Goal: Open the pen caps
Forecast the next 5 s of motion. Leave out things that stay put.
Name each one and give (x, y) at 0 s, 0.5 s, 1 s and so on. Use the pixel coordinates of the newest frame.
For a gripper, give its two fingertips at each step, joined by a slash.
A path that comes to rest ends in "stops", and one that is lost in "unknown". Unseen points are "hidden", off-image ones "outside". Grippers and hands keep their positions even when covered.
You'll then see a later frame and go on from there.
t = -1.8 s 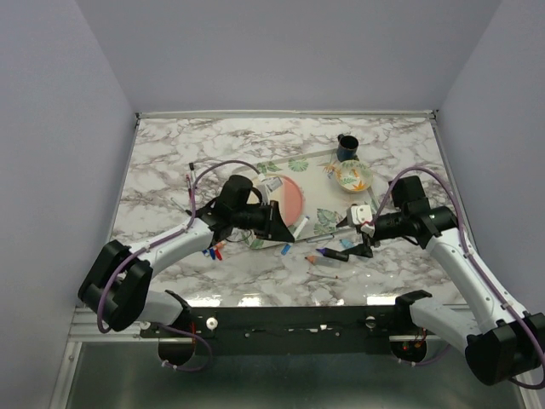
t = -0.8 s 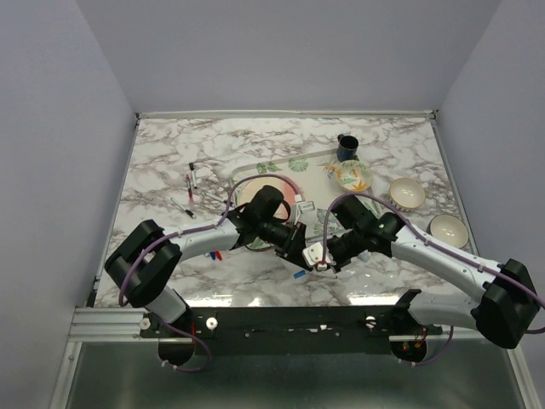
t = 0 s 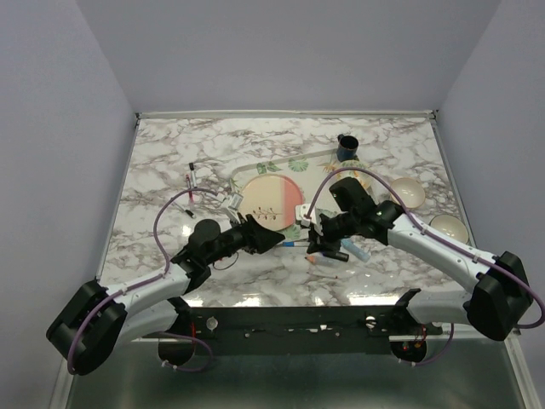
white marker with blue tip: (300, 244) (295, 231) (292, 230) hidden hidden (359, 238) (359, 242) (362, 248) stops
blue pen cap: (288, 244) (282, 228) hidden hidden hidden hidden hidden hidden hidden (195, 233) (195, 233)
robot's left gripper: (276, 233)/(285, 235) (280, 219)/(284, 218) (283, 216)/(283, 216) (221, 211)/(221, 211) (202, 224)/(202, 224) (198, 226)/(198, 226) (195, 227)/(195, 227) (193, 227)/(193, 227) (191, 232)/(194, 229) (183, 221)/(190, 211) (179, 212)/(185, 205)
robot's right gripper: (307, 249)/(307, 248) (297, 238)/(297, 237) (293, 236)/(294, 235) (294, 238)/(294, 237) (337, 225)/(337, 224) (361, 235)/(362, 235) (363, 243)/(365, 241) (363, 249)/(366, 244) (363, 246)/(367, 240) (362, 241)/(365, 234) (360, 238)/(364, 231)

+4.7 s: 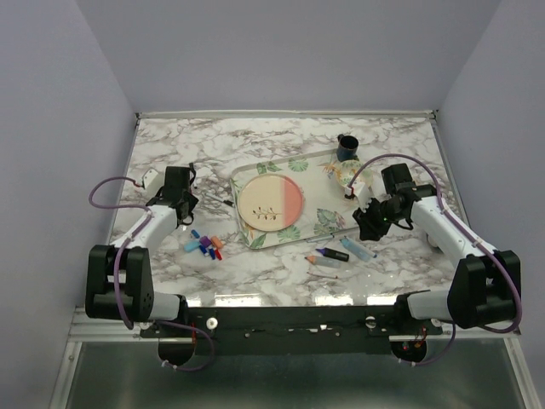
white marker with black tip: (182, 208) (181, 207) (181, 207) (194, 203) (244, 213) (305, 257) (316, 263) (316, 261) (320, 254) (317, 246) (322, 233)
black pen cap: (190, 213) (189, 214) (188, 215) (198, 214) (244, 224) (296, 266) (305, 271) (303, 268) hidden hidden hidden
robot's left gripper: (182, 210)/(188, 201) (180, 212)/(184, 207) (181, 210)/(183, 208) (182, 200)/(182, 200) (271, 219)/(271, 219) (309, 261)/(309, 261) (316, 266)/(317, 266) (301, 247)/(309, 251) (304, 252)/(308, 255) (304, 255)/(304, 255) (288, 245)/(288, 245)
robot's right gripper: (361, 238)/(365, 231) (360, 238)/(364, 231) (360, 238)/(363, 231) (357, 234)/(360, 227) (340, 241)/(340, 215) (327, 267)/(316, 242) (315, 265)/(315, 265) (312, 256)/(312, 256) (311, 249)/(311, 249) (311, 248)/(311, 248) (341, 223)/(341, 223)

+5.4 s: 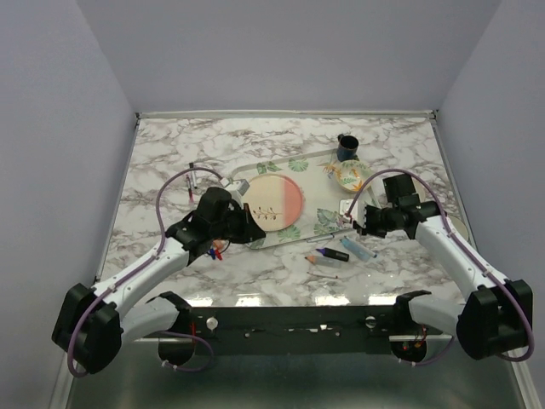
white marker with black tip: (352, 223) (369, 240) (372, 247) stops
white marker with black tip: (218, 199) (218, 199) (218, 199) (218, 199) (218, 199) (218, 199) (217, 198) (218, 198) (280, 220) (319, 253) (325, 259)
black pen cap: hidden (228, 203) (228, 203) hidden (228, 203) (228, 203) (225, 206) (224, 208) (276, 231) (310, 262) (315, 267)
robot's left gripper: (264, 234)/(264, 234) (231, 229)/(231, 229) (224, 232)/(224, 232) (219, 228)/(224, 226) (211, 209)/(225, 203) (216, 198)/(224, 191) (218, 201)/(219, 200) (217, 201)/(217, 201) (280, 217)/(280, 217) (322, 256)/(322, 256) (326, 261)/(326, 261)
robot's right gripper: (358, 229)/(358, 229) (371, 245)/(372, 243) (371, 252)/(373, 243) (372, 245)/(375, 234) (370, 234)/(375, 222) (369, 228)/(374, 215) (368, 229)/(373, 215) (363, 230)/(367, 215) (354, 256)/(351, 228) (338, 257)/(331, 237) (326, 258)/(326, 258)

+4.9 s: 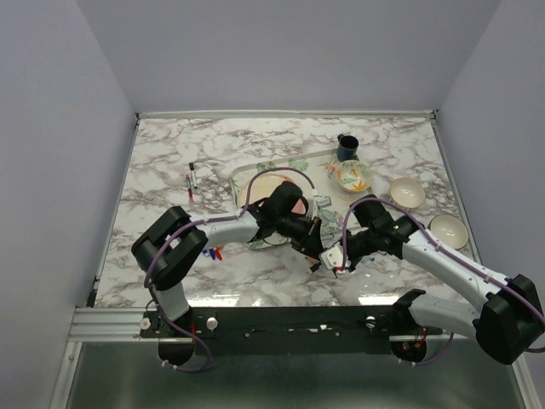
white marker with black tip: (325, 259) (325, 259) (324, 253) (338, 238) (357, 225) (374, 234) (378, 236) stops
black pen cap: (315, 268) (313, 266) hidden hidden hidden hidden hidden hidden hidden hidden (227, 239)
robot's left gripper: (326, 260)/(326, 260) (315, 250)/(320, 254) (311, 255)/(315, 259) (312, 259)/(313, 259) (288, 246)/(289, 246) (243, 225)/(244, 225) (230, 229)/(231, 228) (228, 232)/(229, 232) (226, 238)/(227, 238) (222, 237)/(233, 235) (189, 207)/(210, 196)
robot's right gripper: (327, 259)/(325, 255) (326, 258)/(326, 258) (325, 253)/(325, 253) (324, 249)/(324, 249) (359, 222)/(359, 222) (371, 239)/(371, 239) (374, 252)/(375, 247) (374, 254)/(376, 246) (373, 251)/(377, 237) (368, 230)/(375, 210) (353, 213)/(361, 190)

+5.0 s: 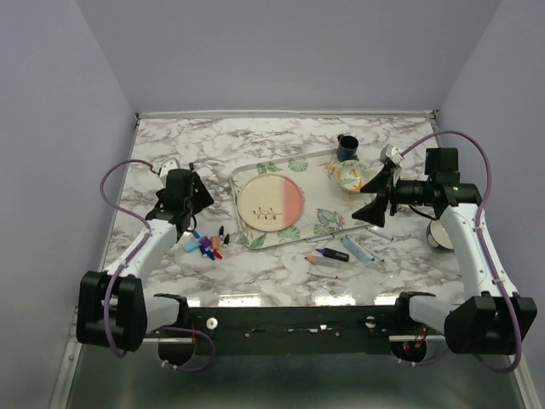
thin red pen: hidden hidden hidden hidden (290, 210) (317, 232) (327, 249) (329, 254) stops
robot's left gripper: (187, 205)/(207, 195) (190, 199)/(197, 196) (190, 201)/(193, 200) (196, 201)/(196, 201) (262, 212)/(262, 212) (310, 244)/(310, 244) (321, 259)/(321, 259) (317, 261)/(319, 262) (317, 260)/(319, 262) (316, 266)/(317, 268) (316, 264)/(320, 267)
robot's right gripper: (353, 214)/(360, 191) (353, 216)/(359, 197) (353, 216)/(359, 197) (353, 216)/(359, 197) (347, 228)/(351, 204) (340, 256)/(338, 228) (334, 266)/(328, 246) (328, 257)/(328, 257) stops

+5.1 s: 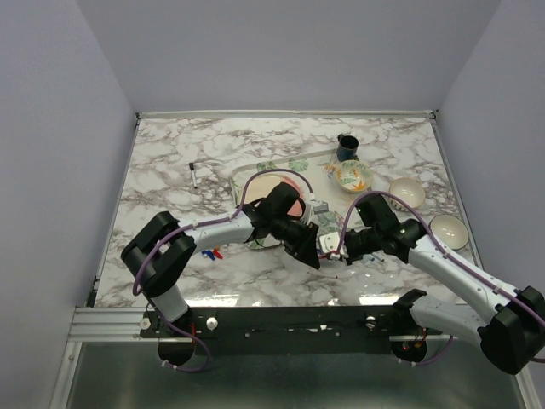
thin red pen: (331, 255) (338, 249) (356, 238) (373, 238) (377, 247) stops
white marker with black cap: (193, 176) (193, 176) (193, 176) (193, 176) (193, 176) (193, 176) (193, 176) hidden hidden (195, 176) (211, 175)
robot's left gripper: (317, 265)/(320, 267) (308, 267)/(308, 267) (278, 251)/(278, 251) (237, 236)/(237, 236) (221, 232)/(222, 232) (210, 221)/(213, 220) (203, 218)/(213, 214) (186, 181)/(196, 174) (191, 177)/(197, 174) (195, 180)/(195, 180) (226, 177)/(226, 177)
robot's right gripper: (327, 255)/(327, 255) (335, 246)/(335, 246) (359, 232)/(359, 232) (372, 243)/(372, 243) (370, 250)/(373, 243) (369, 248)/(375, 237) (369, 247)/(375, 235) (368, 238)/(378, 221) (366, 238)/(376, 221) (365, 236)/(374, 220) (345, 220)/(355, 195)

